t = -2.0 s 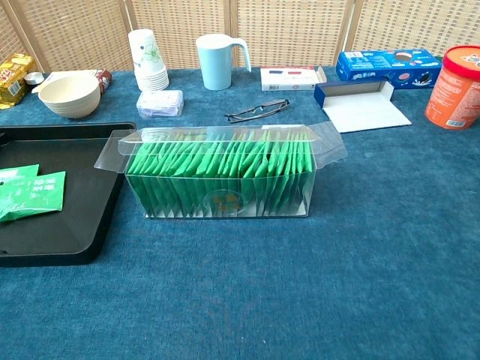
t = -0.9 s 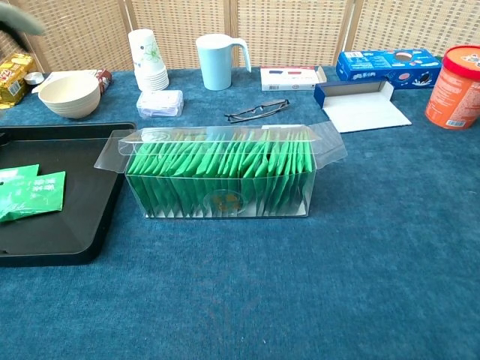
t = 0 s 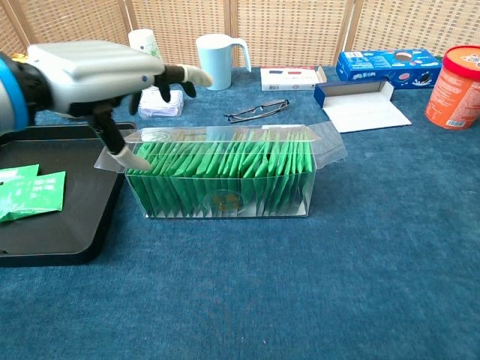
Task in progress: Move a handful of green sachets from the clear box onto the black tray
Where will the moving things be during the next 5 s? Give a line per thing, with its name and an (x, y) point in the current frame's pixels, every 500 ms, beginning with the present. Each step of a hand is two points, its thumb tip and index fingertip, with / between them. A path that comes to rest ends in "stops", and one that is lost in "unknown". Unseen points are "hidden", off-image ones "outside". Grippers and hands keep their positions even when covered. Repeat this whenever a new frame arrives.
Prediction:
clear plastic box with hinged lid: (221, 170) (221, 170) (221, 170) (221, 156) (221, 148) (221, 143) (221, 142) (221, 142) (221, 141) (221, 142) (221, 147)
five-fingered robot hand: (149, 167)/(211, 83) (190, 160)/(245, 75) (221, 155)/(272, 70) (225, 121)/(258, 52) (237, 86)/(247, 62) (248, 67)/(233, 83) (244, 71)/(221, 97) (245, 76)/(220, 101) (246, 77)/(226, 98) (241, 85)/(233, 85) (226, 100)/(236, 63)

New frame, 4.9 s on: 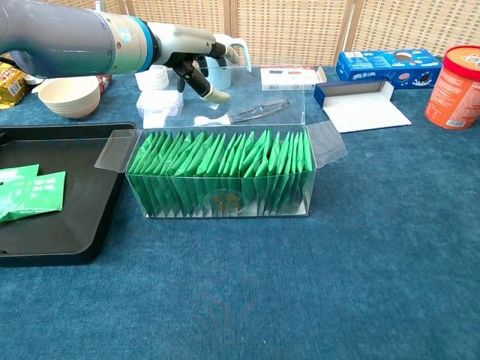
five-fingered robot hand: (229, 98)/(238, 64) (211, 105)/(227, 61) (207, 48)/(221, 0) (183, 95)/(219, 61) (173, 135)/(218, 114) (183, 156)/(220, 139) (194, 161)/(230, 146) (193, 160)/(229, 147) (199, 166)/(238, 151) (191, 158)/(228, 148) (197, 160)/(221, 152)

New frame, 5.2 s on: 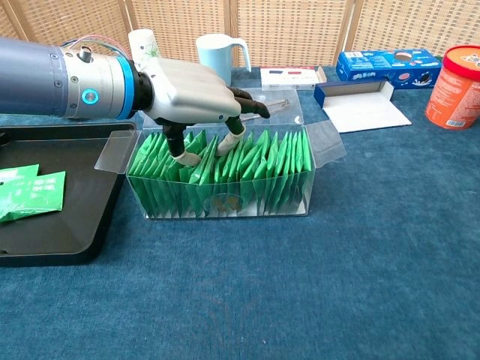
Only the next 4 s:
handful of green sachets: (206, 175) (205, 176) (203, 173) (200, 160) (199, 110) (170, 61) hidden hidden (67, 169)
five-fingered robot hand: (200, 160)/(218, 154) (198, 160)/(211, 153) (193, 156)/(200, 148) (183, 139)/(190, 130) (168, 87)/(176, 77) (126, 37)/(134, 26) outside outside outside

